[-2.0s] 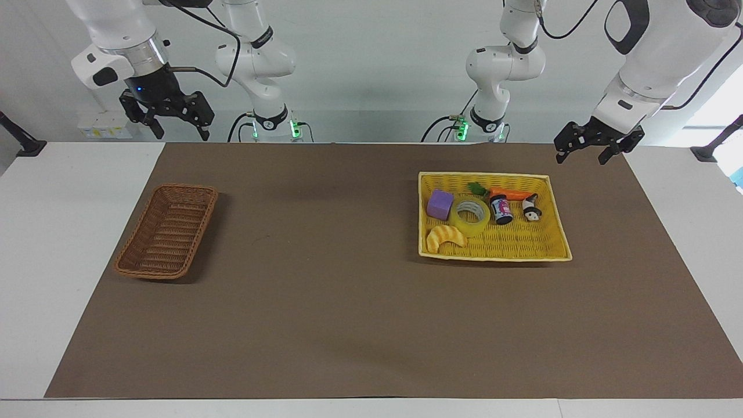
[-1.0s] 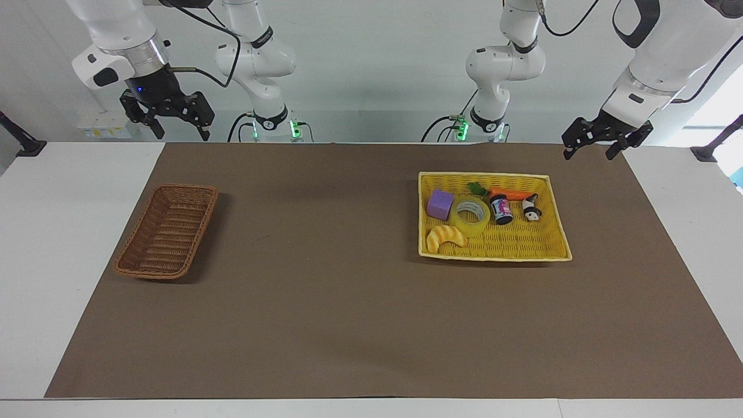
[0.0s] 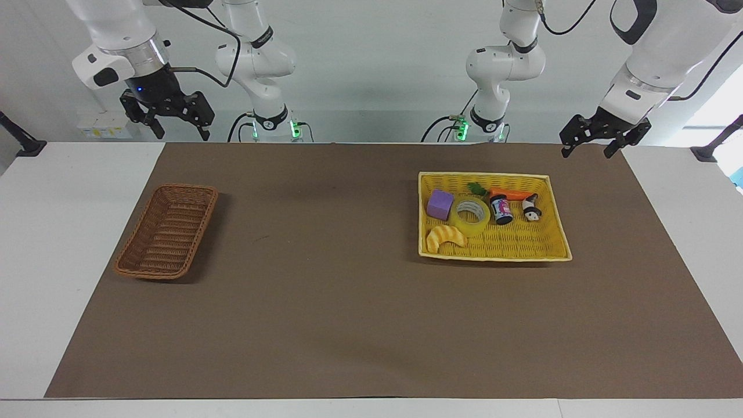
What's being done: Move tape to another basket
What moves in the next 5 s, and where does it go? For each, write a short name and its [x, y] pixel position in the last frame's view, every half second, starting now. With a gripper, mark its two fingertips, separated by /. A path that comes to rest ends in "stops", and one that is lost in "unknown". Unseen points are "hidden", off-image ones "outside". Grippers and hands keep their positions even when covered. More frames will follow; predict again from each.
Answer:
yellow tape roll: [470, 216] [470, 216] [470, 216] [470, 216] [470, 216] [470, 216] [470, 216] [470, 217] [467, 216] [469, 211] [488, 201]
robot's left gripper: [566, 155]/[606, 155] [559, 157]/[598, 158] [522, 167]/[559, 171] [502, 190]/[536, 195] [490, 210]/[520, 214] [478, 214]/[505, 217] [475, 216]/[497, 219] [467, 213]/[489, 216] [475, 215]/[483, 216] [478, 216]/[485, 217] [501, 207]/[509, 207]

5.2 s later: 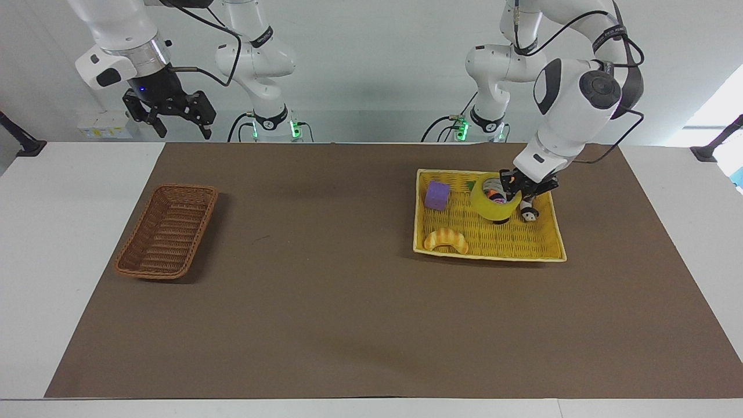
yellow tape roll: [495, 197] [466, 186] [398, 163] [352, 145] [331, 134] [318, 128] [313, 127] [311, 130] [310, 137] [310, 138] [285, 145]
robot's left gripper: [508, 200]/[517, 201] [479, 191]/[486, 193] [413, 172]/[419, 176] [357, 153]/[363, 158] [337, 136]/[343, 141] [327, 136]/[333, 142] [320, 134]/[326, 139] [320, 131]/[334, 142] [335, 118]/[359, 138] [380, 142]/[402, 155] [438, 173]/[461, 179]
robot's right gripper: [165, 134]/[207, 135] [184, 131]/[225, 129] [271, 136]/[308, 129] [305, 144]/[340, 136] [306, 146]/[340, 138] [306, 147]/[334, 139] [306, 146]/[327, 139] [303, 147]/[324, 140] [302, 147]/[323, 140] [302, 145]/[323, 139] [284, 150]/[305, 144]

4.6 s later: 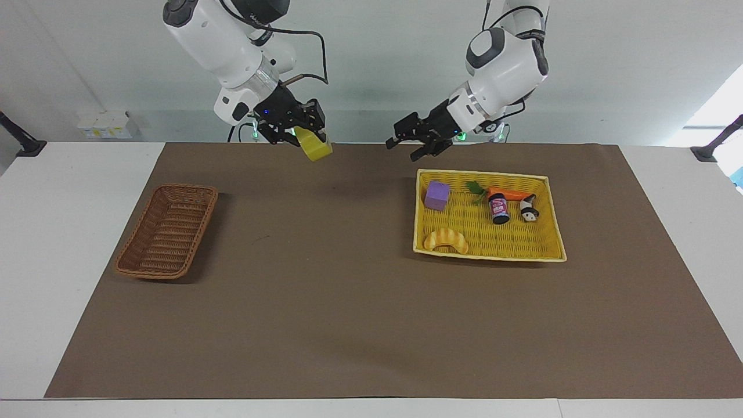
yellow tape roll: [310, 138] [280, 146] [216, 163] [161, 184] [154, 207] [162, 218] [168, 223] [170, 226] [163, 230] stops
robot's left gripper: [390, 148]/[412, 159] [445, 177]/[470, 181] [492, 190]/[522, 193] [548, 179]/[585, 180] [573, 163]/[611, 161] stops
robot's right gripper: [302, 145]/[323, 139] [274, 152]/[295, 145] [171, 165]/[191, 160] [140, 189]/[156, 186] [138, 215]/[147, 213] [143, 228]/[149, 224] [152, 230]/[157, 226] [146, 229]/[154, 221] [119, 233]/[135, 221] [105, 224]/[139, 216] [139, 196]/[179, 196]

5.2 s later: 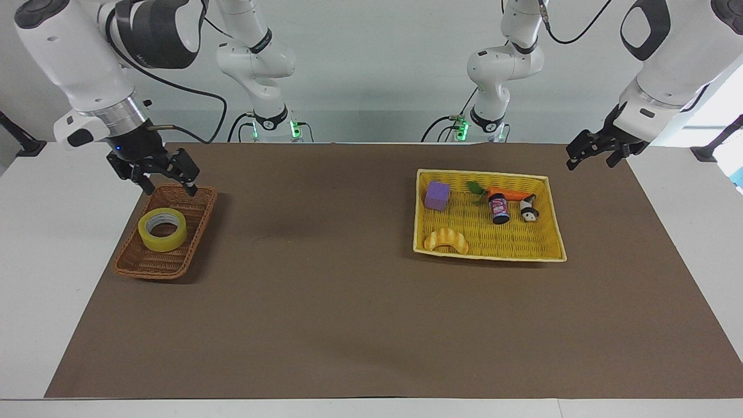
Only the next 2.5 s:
robot's right gripper: [153, 191]/[193, 192] [190, 176]/[229, 181] [165, 133]/[205, 139] [156, 124]/[198, 128] stops

